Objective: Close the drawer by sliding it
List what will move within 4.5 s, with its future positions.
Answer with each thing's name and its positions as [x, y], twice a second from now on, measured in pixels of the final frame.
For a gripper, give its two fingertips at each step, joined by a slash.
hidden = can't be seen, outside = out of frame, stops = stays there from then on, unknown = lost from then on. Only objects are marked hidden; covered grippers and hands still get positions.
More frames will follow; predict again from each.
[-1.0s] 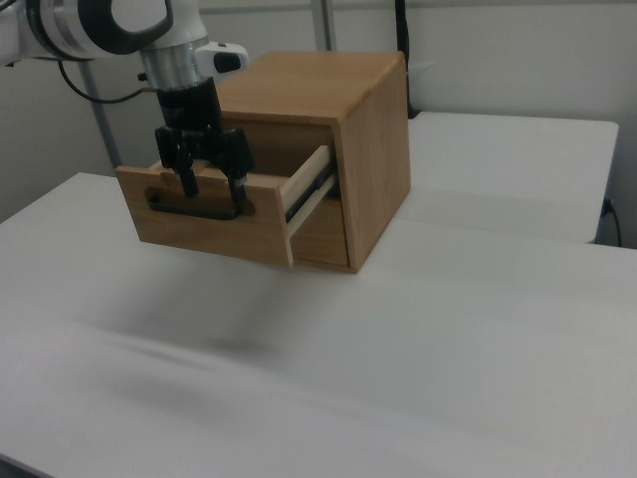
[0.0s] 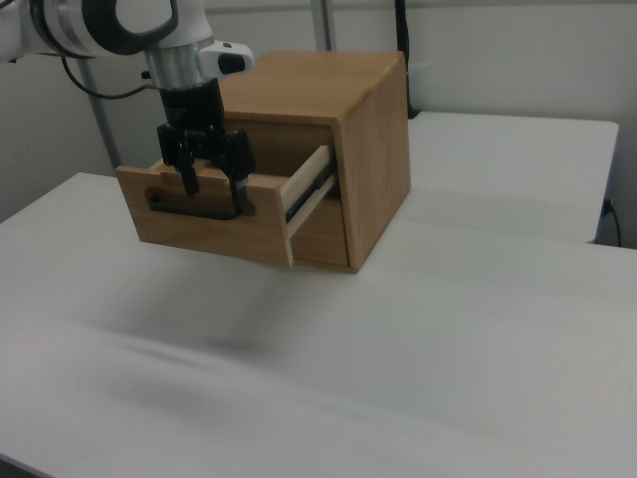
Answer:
wooden drawer with black handle: [229, 198] [229, 198] [229, 198] [229, 198] [229, 198] [236, 192] [251, 177] [260, 166] [269, 157] [269, 156]
gripper: [240, 201]/[197, 194] [240, 201]/[196, 194] [228, 206]/[205, 201] [205, 210]/[198, 209] [174, 223]/[171, 223] [187, 217]/[184, 217] [215, 200]/[214, 200] [242, 178]/[242, 178] [255, 170]/[254, 170] [237, 185]/[225, 183]

